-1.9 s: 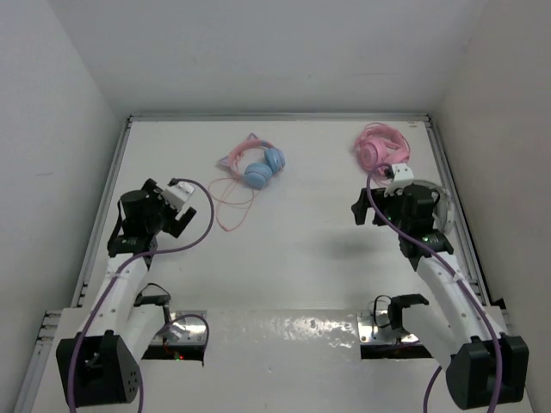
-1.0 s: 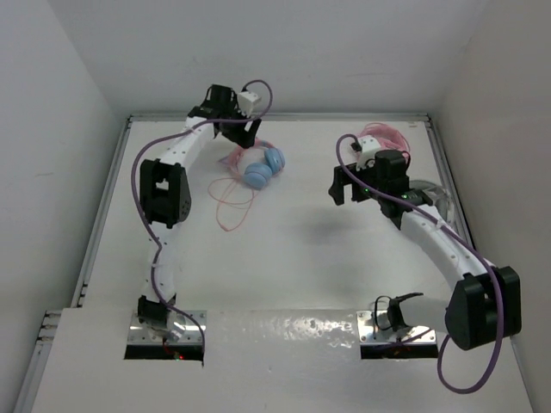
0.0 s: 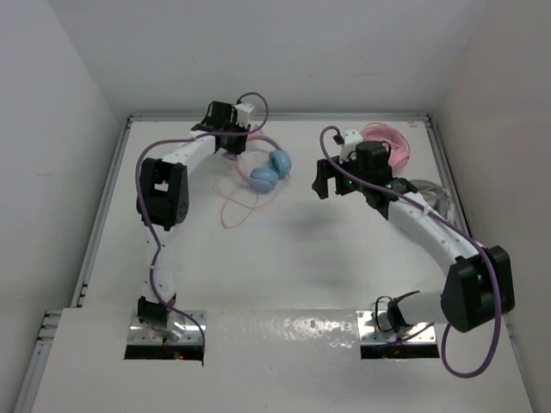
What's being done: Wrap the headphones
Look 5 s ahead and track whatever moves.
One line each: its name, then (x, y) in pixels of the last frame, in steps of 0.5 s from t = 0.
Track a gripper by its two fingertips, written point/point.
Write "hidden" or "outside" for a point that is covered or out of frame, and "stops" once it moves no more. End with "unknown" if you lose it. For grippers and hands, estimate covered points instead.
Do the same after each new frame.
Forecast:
pink and blue cat-ear headphones: (261, 164) (259, 161) (258, 162) (262, 177) (259, 169) (256, 157) (235, 100) (233, 90) (231, 86) (251, 129) (274, 166)
robot's left gripper: (241, 146)/(245, 148) (240, 135)/(244, 138) (241, 141)/(246, 144) (239, 138)/(257, 155) (232, 153)/(244, 163) (233, 153)/(237, 154) (209, 113)/(214, 112) (210, 102)/(214, 101) (207, 99)/(212, 97) (195, 116)/(200, 118) (254, 143)/(257, 147)
robot's right gripper: (313, 186)/(339, 177) (274, 158)/(301, 149) (266, 167)/(286, 160) (277, 174)/(289, 166) (275, 157)/(286, 147) (268, 140)/(293, 121) (283, 156)/(297, 146) (254, 170)/(274, 157) (264, 170)/(265, 170) (302, 135)/(303, 134) (312, 95)/(313, 94)

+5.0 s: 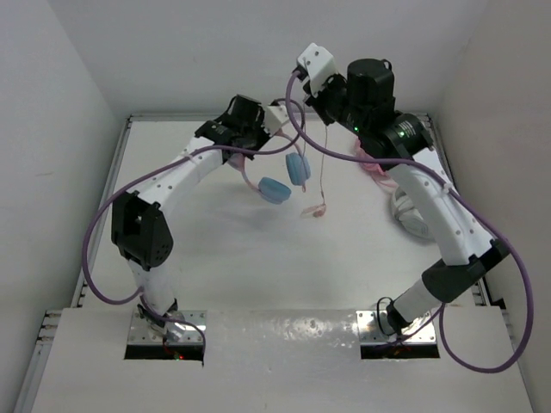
pink and blue cat-ear headphones: (275, 167) (287, 176) (295, 169) (294, 139) (291, 110) (279, 77) (232, 51) (218, 83) (222, 91) (254, 128) (270, 155)
robot's left gripper: (254, 143)/(257, 147) (275, 157)/(278, 161) (284, 153)/(286, 157) (287, 123)/(290, 127) (285, 104)/(288, 106) (264, 71)/(267, 72) (214, 56)/(217, 53) (184, 90)/(189, 89) (190, 86)/(194, 87) (224, 109)/(227, 111) (253, 133)/(255, 136)
robot's right gripper: (312, 95)/(313, 94) (334, 81)/(335, 81) (320, 76)/(321, 76) (306, 114)/(307, 113) (287, 135)/(291, 133) (272, 163)/(275, 163) (257, 196)/(257, 195) (229, 194)/(229, 193) (264, 177)/(265, 176) (264, 142)/(264, 141) (314, 99)/(315, 98)

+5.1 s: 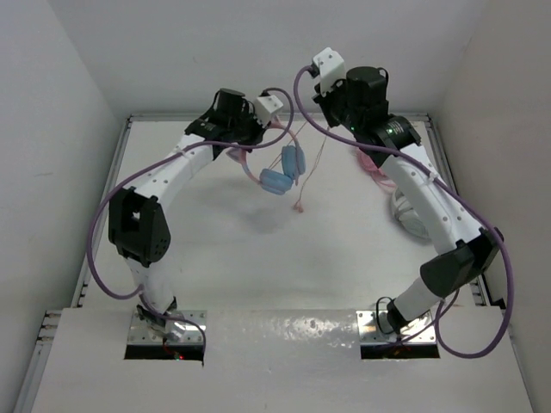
pink and blue cat-ear headphones: (272, 161) (281, 170) (282, 156) (286, 128) (286, 100) (276, 88) (250, 87) (230, 93) (261, 161) (270, 168) (274, 163)
robot's left gripper: (261, 138)/(263, 141) (270, 150)/(273, 153) (270, 140)/(273, 143) (279, 103)/(282, 106) (274, 83)/(277, 86) (267, 73)/(270, 75) (210, 69)/(214, 68) (195, 89)/(199, 89) (240, 132)/(243, 135) (254, 139)/(257, 142) (266, 138)/(268, 142)
robot's right gripper: (324, 101)/(325, 100) (336, 119)/(337, 118) (341, 120)/(342, 120) (291, 132)/(293, 131) (265, 150)/(268, 148) (267, 160)/(268, 160) (247, 198)/(248, 198) (236, 190)/(236, 189) (287, 132)/(288, 131) (311, 119)/(311, 118) (310, 127)/(311, 127)

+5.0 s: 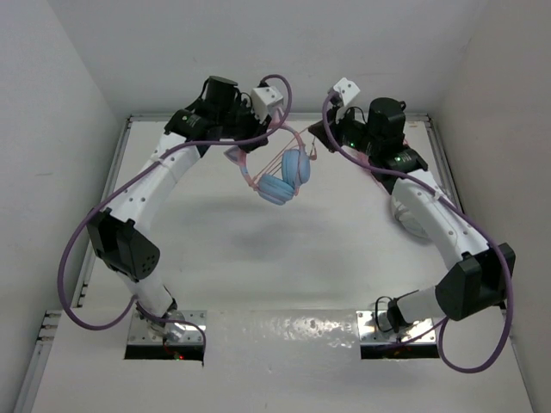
pink and blue cat-ear headphones: (274, 163) (280, 149) (279, 146) (268, 159) (263, 172) (268, 163) (269, 163) (269, 165) (272, 176) (299, 173) (298, 166)
robot's left gripper: (266, 138)/(268, 142) (272, 130)/(275, 132) (272, 121)/(275, 124) (259, 139)/(261, 143) (255, 146)/(258, 150) (256, 142)/(259, 145) (256, 143)/(259, 146) (256, 143)/(259, 145) (256, 136)/(275, 152) (244, 132)/(266, 141) (240, 130)/(260, 120)
robot's right gripper: (310, 127)/(311, 127) (305, 133)/(306, 132) (293, 153)/(298, 148) (305, 196)/(322, 173) (295, 165)/(315, 151) (280, 144)/(303, 140) (275, 140)/(285, 139) (276, 140)/(282, 139) (279, 161)/(285, 158) (310, 158)/(318, 154) (296, 157)/(303, 150)

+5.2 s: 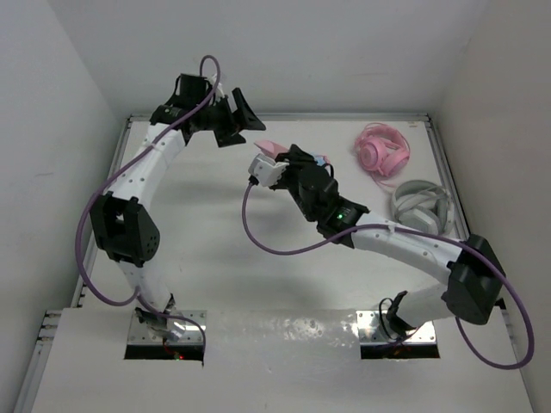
pink and blue cat-ear headphones: (298, 163) (294, 177) (291, 200) (275, 215) (278, 218) (280, 220) (278, 221) (275, 222) stops
robot's left gripper: (247, 140)/(266, 128) (229, 122)/(250, 115) (218, 144)/(239, 139) (239, 180)/(262, 181) (232, 212)/(254, 217) (250, 214)/(255, 215) (253, 215)/(255, 216) (247, 215)/(250, 216) stops
robot's right gripper: (287, 153)/(292, 145) (282, 155)/(285, 147) (288, 189)/(289, 182) (265, 222)/(267, 214) (270, 237)/(270, 230) (268, 238)/(269, 231) (259, 246)/(262, 224) (250, 237)/(255, 215) (280, 196)/(288, 194) (274, 213)/(283, 213) (276, 215)/(283, 215)

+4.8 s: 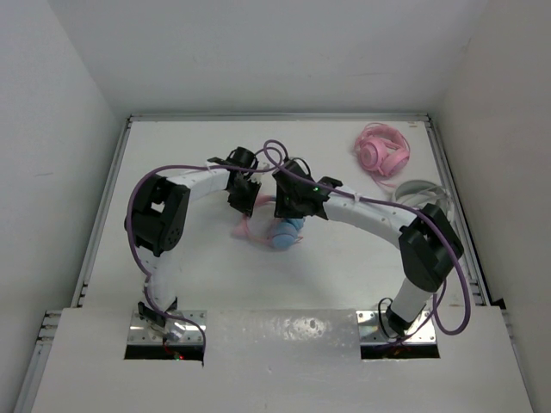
pink and blue cat-ear headphones: (273, 223) (273, 223) (273, 223) (274, 221) (272, 219) (275, 211) (275, 208) (274, 208) (274, 208) (273, 210) (278, 210)
robot's left gripper: (248, 214)/(251, 215) (248, 214)/(251, 215) (248, 214)/(251, 215) (249, 213)/(252, 214) (247, 212)/(250, 213) (250, 200)/(253, 201) (250, 200)/(253, 201) (248, 201)/(251, 202) (248, 201)/(251, 202) (248, 201)/(251, 202) (249, 183)/(270, 191)
robot's right gripper: (276, 214)/(284, 214) (276, 217)/(283, 217) (277, 220)/(280, 220) (283, 215)/(284, 215) (279, 198)/(280, 197) (278, 188)/(297, 183) (290, 211)/(309, 196) (287, 202)/(303, 189) (287, 203)/(302, 190) (290, 206)/(299, 199) (296, 206)/(307, 201)

